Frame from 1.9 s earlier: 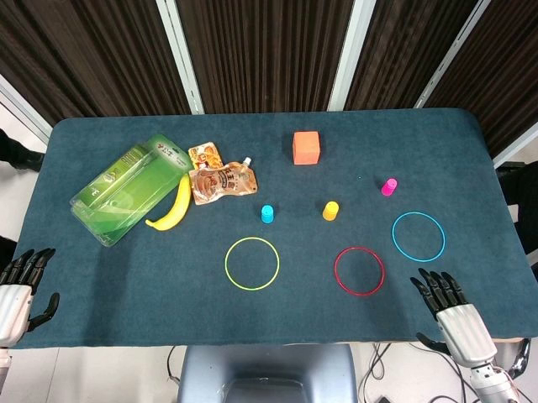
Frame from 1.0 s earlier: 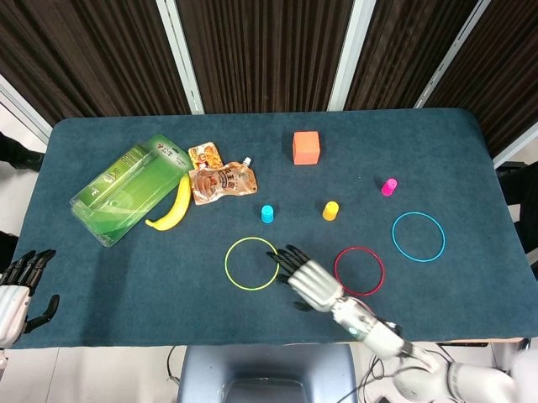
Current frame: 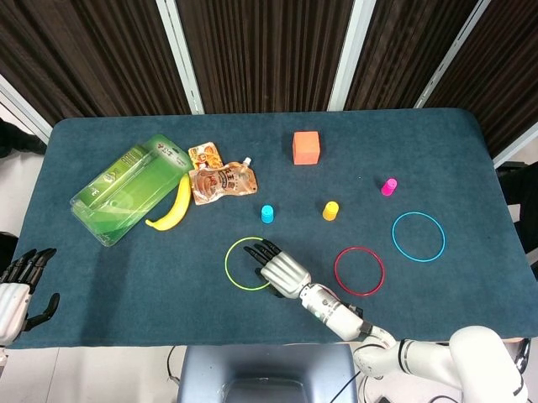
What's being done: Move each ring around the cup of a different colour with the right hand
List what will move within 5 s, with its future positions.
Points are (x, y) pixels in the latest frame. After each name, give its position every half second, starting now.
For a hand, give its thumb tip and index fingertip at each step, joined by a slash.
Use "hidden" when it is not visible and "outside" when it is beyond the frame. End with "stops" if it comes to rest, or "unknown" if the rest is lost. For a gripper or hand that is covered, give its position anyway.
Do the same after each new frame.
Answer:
yellow-green ring: (252, 264) (250, 264) (252, 263) (253, 241) (258, 225) (260, 218) stops
right robot hand: (256, 269)/(245, 248) (256, 270)/(244, 249) (258, 270)/(246, 249) (259, 250)/(248, 227) (264, 227)/(258, 207) (292, 232)/(289, 212) (352, 262)/(350, 238) (377, 276)/(373, 251) (370, 278)/(364, 252) stops

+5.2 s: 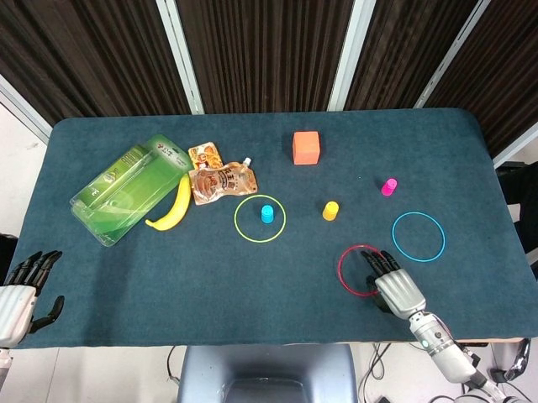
red ring: (362, 270) (350, 245) (327, 216) (317, 215) stops
left robot hand: (61, 296)/(61, 252) (60, 297)/(61, 252) (60, 297)/(61, 252) (62, 297)/(63, 252) (68, 298)/(70, 254) stops
right robot hand: (369, 277)/(361, 252) (356, 253)/(350, 227) (334, 220)/(329, 196) (358, 228)/(356, 205) (415, 252)/(419, 226) (438, 250)/(441, 224) (432, 242)/(435, 218) (428, 243)/(431, 220) (427, 245)/(429, 221) (427, 246)/(429, 222) (427, 240)/(429, 216)

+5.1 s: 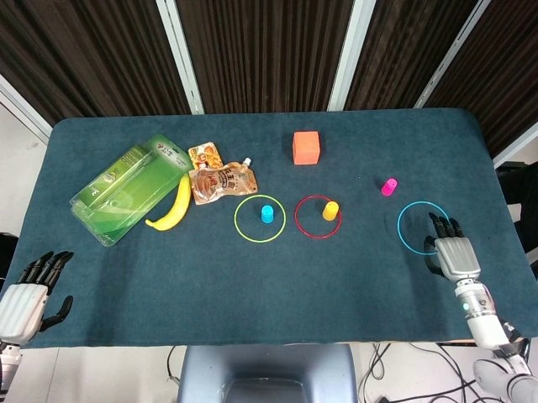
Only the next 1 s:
blue ring: (424, 228) (400, 188) (388, 192)
right robot hand: (427, 238)/(430, 213) (404, 198)/(406, 172) (396, 194)/(400, 172)

